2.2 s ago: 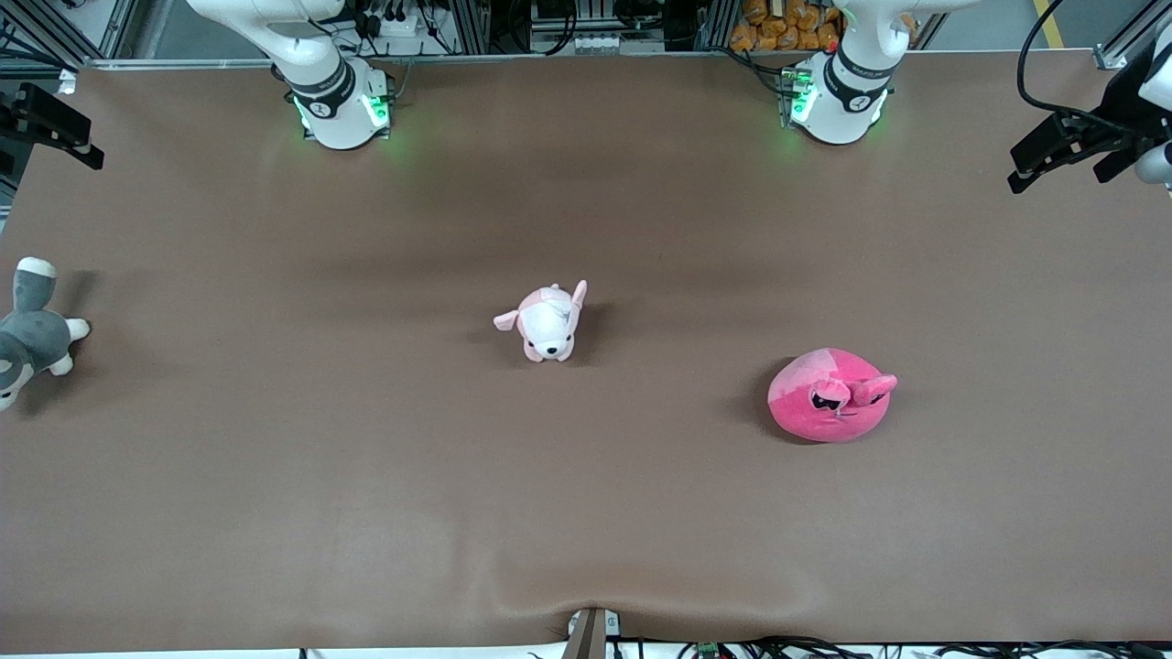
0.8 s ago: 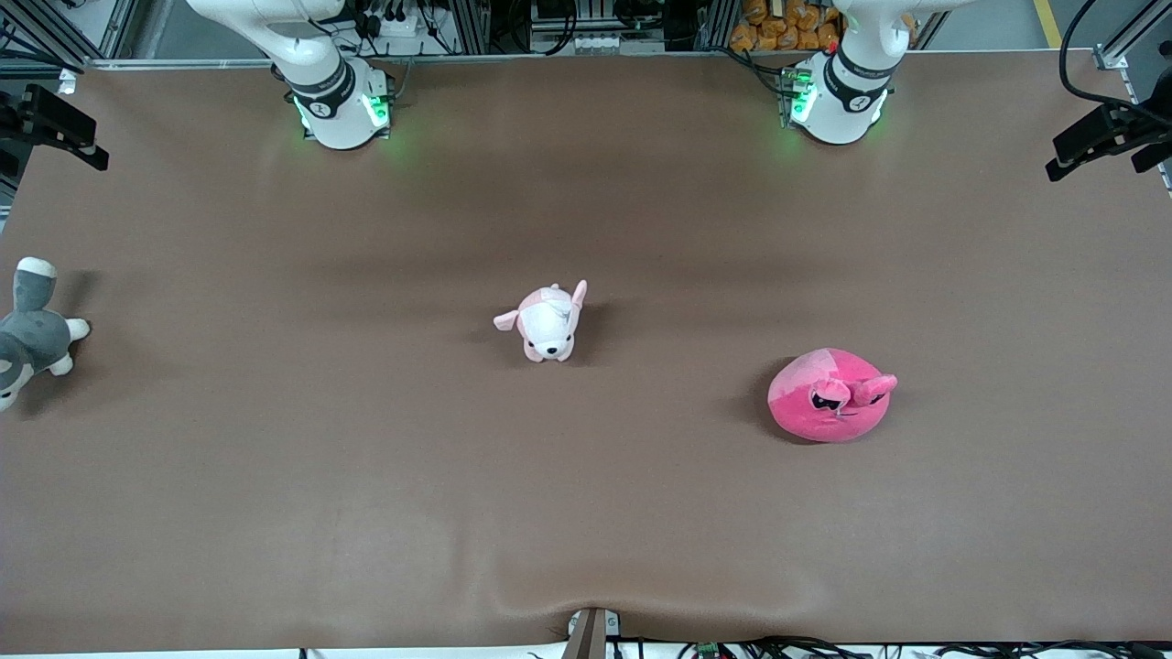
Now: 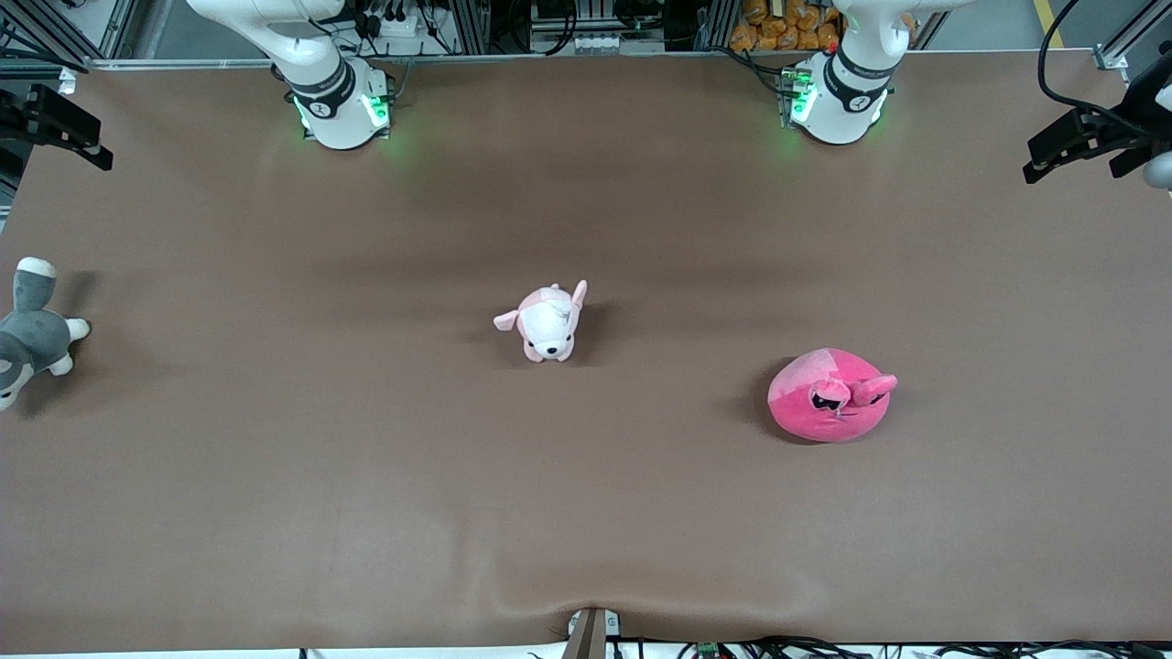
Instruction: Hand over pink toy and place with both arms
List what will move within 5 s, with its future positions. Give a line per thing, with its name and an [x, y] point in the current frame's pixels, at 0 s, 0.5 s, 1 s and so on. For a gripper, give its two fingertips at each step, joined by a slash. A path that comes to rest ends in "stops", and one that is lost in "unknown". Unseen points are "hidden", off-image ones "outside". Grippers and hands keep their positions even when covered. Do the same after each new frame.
robot's left gripper: [1032, 181]/[1114, 173] [1033, 178]/[1114, 169] [1034, 179]/[1115, 170] [1033, 181]/[1114, 172] [1033, 176]/[1113, 167] [1036, 172]/[1115, 156] [1041, 177]/[1112, 148] [1041, 184]/[1105, 146] [1042, 211]/[1087, 158] [1016, 256]/[1028, 191] [1003, 288]/[1000, 219]

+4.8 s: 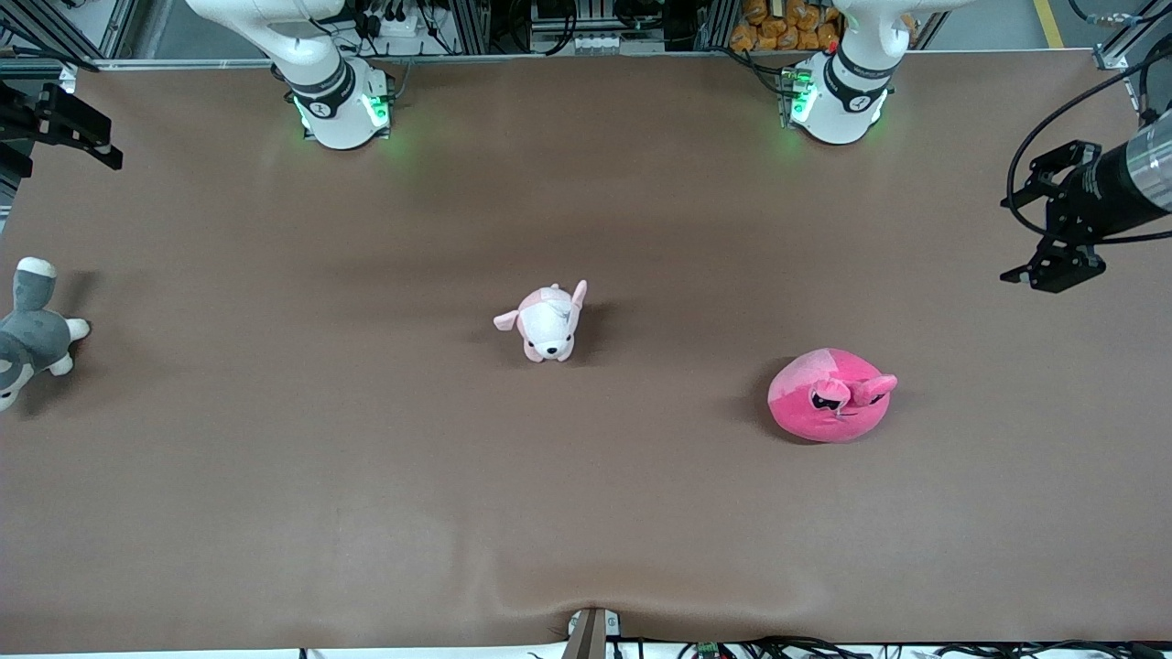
bright pink round plush toy: [830, 395] [830, 395] [830, 395] [830, 395] [830, 395] [830, 395] [830, 395] [833, 399] [858, 366] [781, 313] [679, 257]
robot's left gripper: [1010, 273]/[1009, 205] [1002, 296]/[999, 227] [983, 347]/[964, 283] [936, 385]/[913, 326] [916, 402]/[892, 349] [891, 410]/[868, 362] [876, 397]/[867, 378] [873, 387]/[869, 380] [910, 348]/[909, 340] [812, 287]/[813, 279] [695, 225]/[696, 217]
robot's right gripper: [33, 169]/[117, 162] [33, 169]/[117, 162] [33, 169]/[117, 162] [32, 169]/[117, 162] [32, 169]/[116, 162] [32, 169]/[116, 162] [32, 169]/[116, 162] [37, 185]/[121, 179] [73, 223]/[150, 217] [147, 213]/[217, 217] [301, 193]/[357, 214]

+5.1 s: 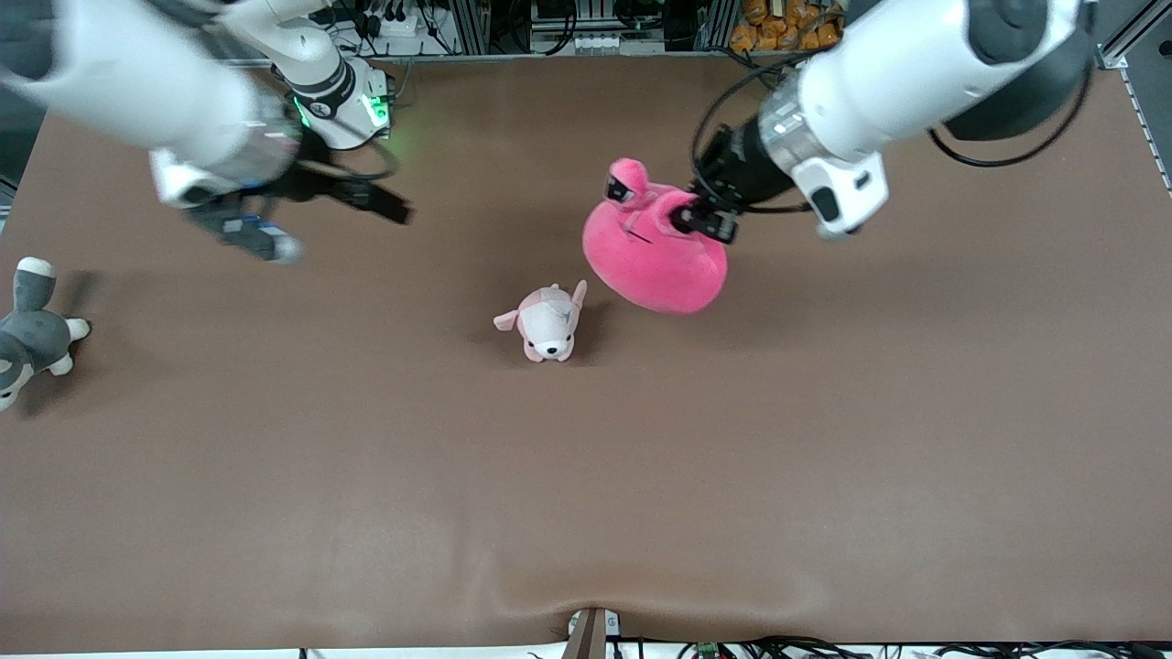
bright pink round plush toy: [654, 243] [609, 240] [575, 241] [576, 253] [561, 259] [496, 280] [407, 308] [347, 326] [286, 344] [256, 353] [255, 353]
robot's left gripper: [674, 215]/[675, 207] [600, 202]/[599, 194] [589, 209]/[587, 201] [587, 223]/[584, 215] [585, 223]/[583, 215] [616, 250]/[603, 196] [716, 250]/[725, 182] [830, 245]/[867, 188] [902, 252]/[958, 207] [921, 253]/[986, 215] [953, 255]/[1021, 221]
robot's right gripper: [353, 191]/[409, 217] [466, 165]/[512, 204] [491, 167]/[532, 207] [530, 198]/[554, 221] [531, 213]/[538, 220] [495, 226]/[500, 232] [305, 284]/[309, 290] [214, 325]/[217, 330] [209, 334]/[214, 340] [150, 321]/[182, 344] [62, 242]/[115, 256]

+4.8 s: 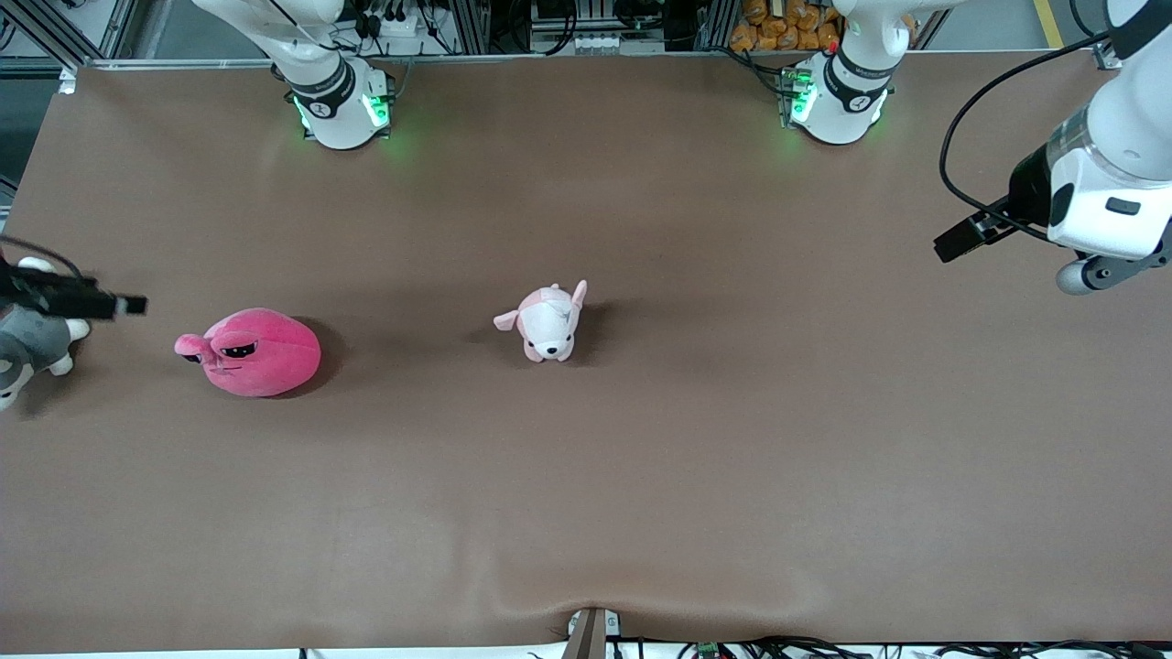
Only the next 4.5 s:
robot's left gripper: [948, 256]/[1016, 220] [962, 255]/[1032, 221] [1011, 236]/[1089, 210] [1022, 173]/[1100, 151] [1002, 144]/[1081, 130] [1007, 140]/[1089, 130] [1014, 158]/[1096, 148] [1017, 151]/[1099, 140] [1032, 150]/[1114, 137] [1035, 148]/[1118, 135]
robot's right gripper: [95, 286]/[142, 304] [18, 164]/[94, 175] [14, 149]/[95, 153] outside/[77, 149] outside/[75, 162] outside/[80, 158] stops

